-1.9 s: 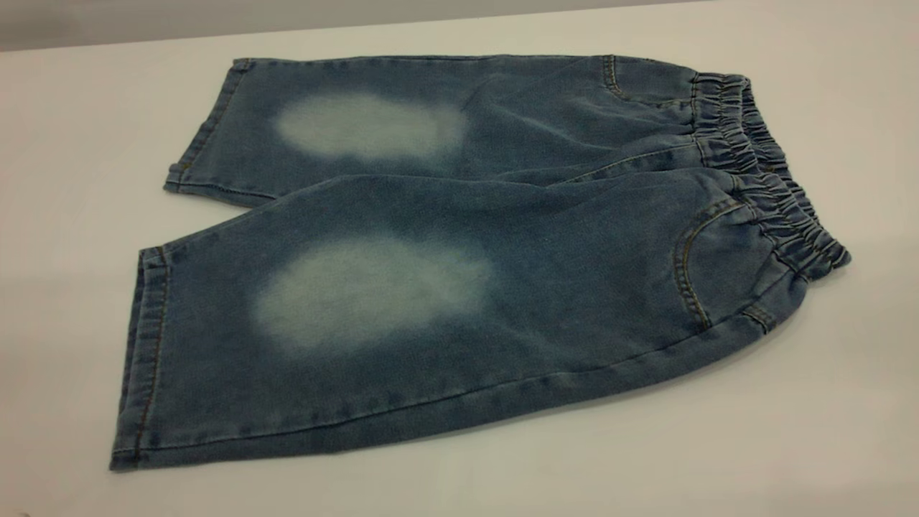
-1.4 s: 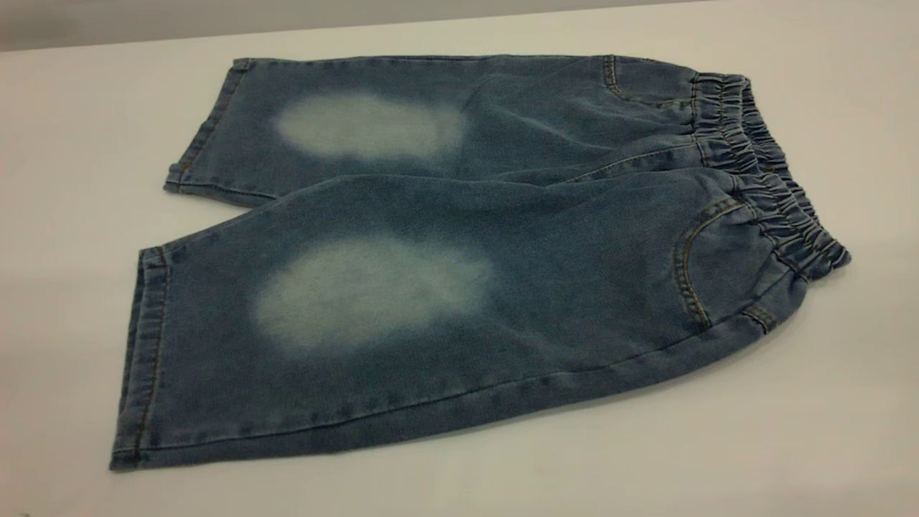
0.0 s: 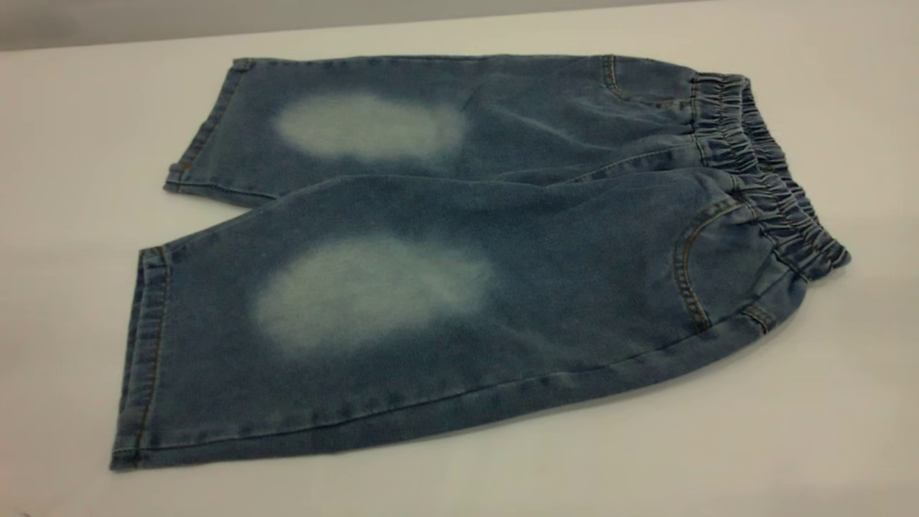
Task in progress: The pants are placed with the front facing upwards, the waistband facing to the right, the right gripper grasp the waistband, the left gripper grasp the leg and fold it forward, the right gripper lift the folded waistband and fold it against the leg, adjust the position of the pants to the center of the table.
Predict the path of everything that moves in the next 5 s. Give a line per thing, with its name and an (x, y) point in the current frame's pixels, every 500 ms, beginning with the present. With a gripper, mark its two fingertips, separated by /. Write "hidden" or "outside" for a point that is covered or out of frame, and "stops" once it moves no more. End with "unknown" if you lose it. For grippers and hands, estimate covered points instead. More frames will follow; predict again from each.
robot's right gripper: outside outside outside (765, 48)/(816, 92) (765, 51)/(808, 97) (860, 85)/(900, 135) (821, 174)/(856, 221) (821, 221)/(861, 262) (808, 227)/(845, 267) (799, 209)/(832, 250) (796, 204)/(828, 245)

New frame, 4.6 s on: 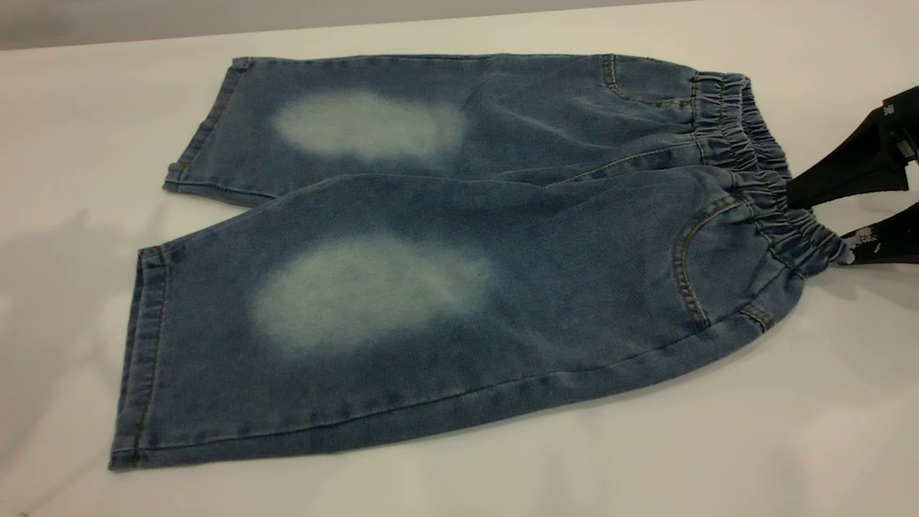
robot's left gripper: outside outside outside outside outside outside outside/(7, 119) outside/(16, 361) outside/(53, 371) (26, 441)/(103, 431) (96, 390)/(164, 394)
robot's right gripper: (798, 206)/(830, 247) (796, 204)/(828, 245) (789, 192)/(817, 236) (775, 216)/(800, 262) (776, 215)/(796, 251) (787, 233)/(788, 236) stops

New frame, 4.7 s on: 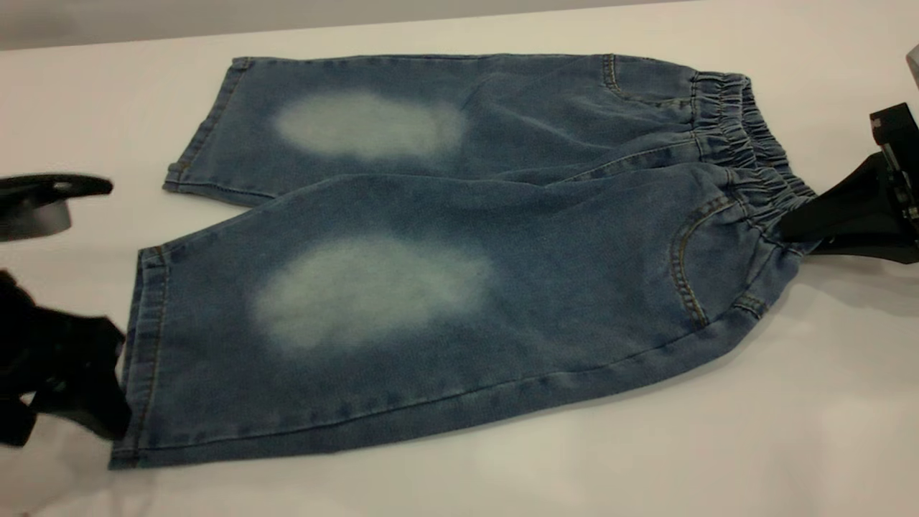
blue denim pants: (445, 247) (445, 247) (445, 247) (445, 247) (445, 247) (445, 247) (446, 246) (454, 229) (473, 164) (478, 111) (471, 85)
robot's left gripper: (38, 441)/(112, 435) (117, 403)/(183, 411) (116, 417)/(183, 425) (127, 423)/(193, 431) (137, 421)/(196, 429) (157, 424)/(176, 426) (164, 428)/(168, 429) (168, 336)/(173, 337) (194, 187)/(199, 188) (220, 45)/(225, 46) outside
robot's right gripper: (788, 235)/(790, 238) (789, 236)/(790, 239) (789, 237)/(790, 240) (788, 236)/(790, 239) (788, 236)/(790, 239) (788, 236)/(790, 239) (787, 234)/(789, 237) (780, 213)/(781, 217) (800, 108)/(801, 111) (806, 28)/(807, 31) outside

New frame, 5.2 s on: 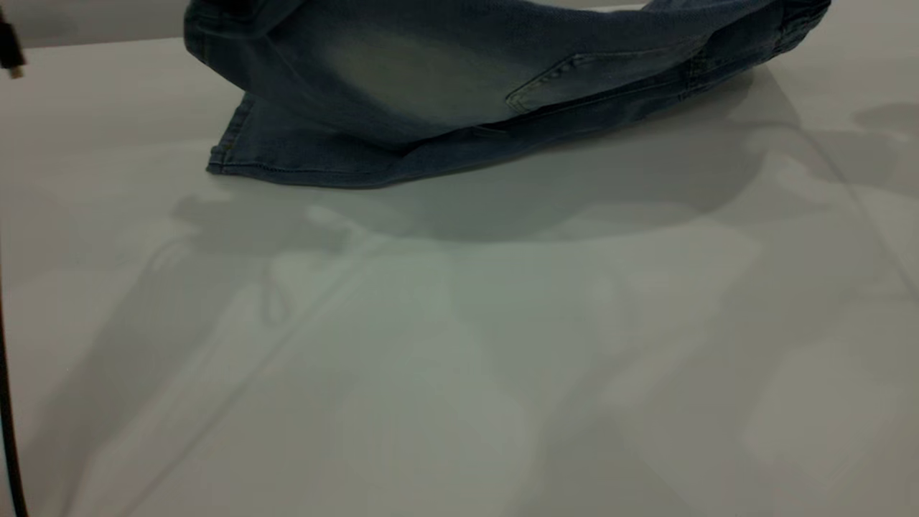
blue denim pants: (467, 75) (476, 82) (468, 82) (471, 81) (474, 79) (457, 85) (448, 92) stops
robot's left gripper: outside outside outside (203, 21)/(207, 21) outside (220, 2)/(225, 3) outside/(236, 1) outside/(244, 1) outside outside outside
robot's right gripper: outside outside (739, 10)/(741, 13) (754, 14)/(757, 16) outside outside/(781, 11) outside/(784, 12) outside/(775, 27) (748, 51)/(778, 91) (729, 57)/(755, 96) (708, 47)/(727, 89)

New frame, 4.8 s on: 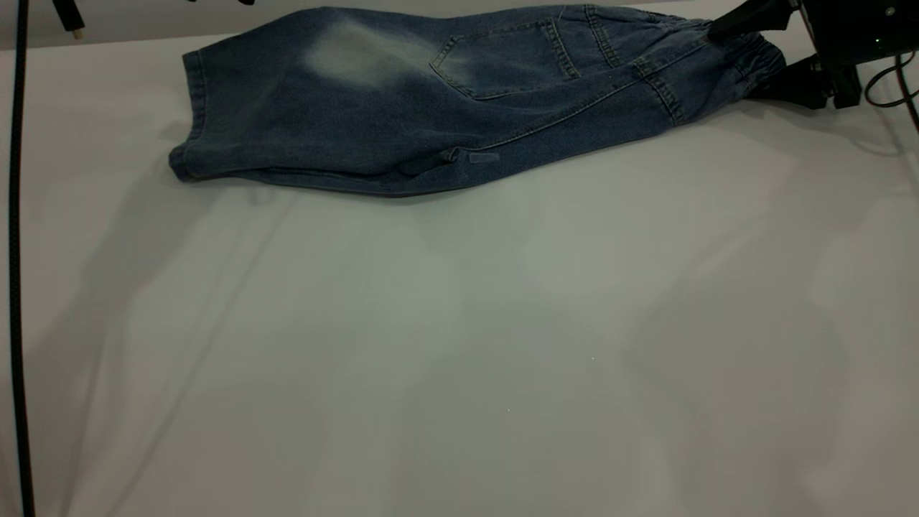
blue denim pants: (451, 95) (451, 95) (447, 95) (447, 95) (445, 95) (423, 93) (401, 92) (397, 92) (393, 92) stops
robot's left gripper: outside outside outside (405, 6)/(442, 14) (432, 78)/(466, 91) (428, 95)/(462, 110) (429, 95)/(462, 109) (420, 62)/(455, 76) (350, 13)/(388, 27) (329, 36)/(368, 48) (317, 94)/(353, 108)
robot's right gripper: (715, 51)/(736, 91) (711, 60)/(723, 87) (712, 63)/(715, 71) (712, 64)/(715, 71) (710, 63)/(713, 71) outside/(703, 3) outside outside stops

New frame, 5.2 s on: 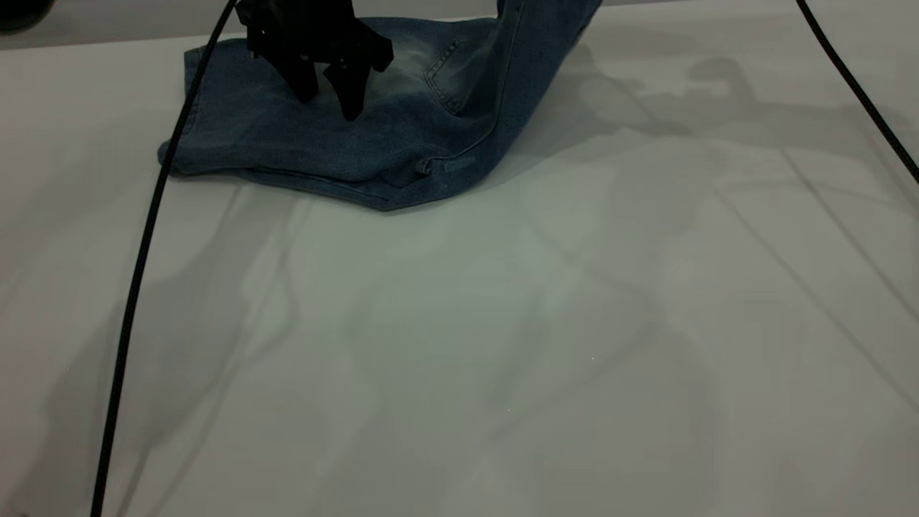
blue denim pants: (383, 92) (358, 96) (340, 98) (338, 99) (335, 103) (333, 107) (329, 109) (324, 112) stops
robot's left gripper: (317, 98)/(353, 111) (314, 99)/(350, 112) (313, 94)/(349, 108) outside outside outside outside outside outside outside outside
robot's right gripper: outside outside outside outside outside outside (312, 19)/(321, 27) (287, 1)/(337, 44) outside outside outside

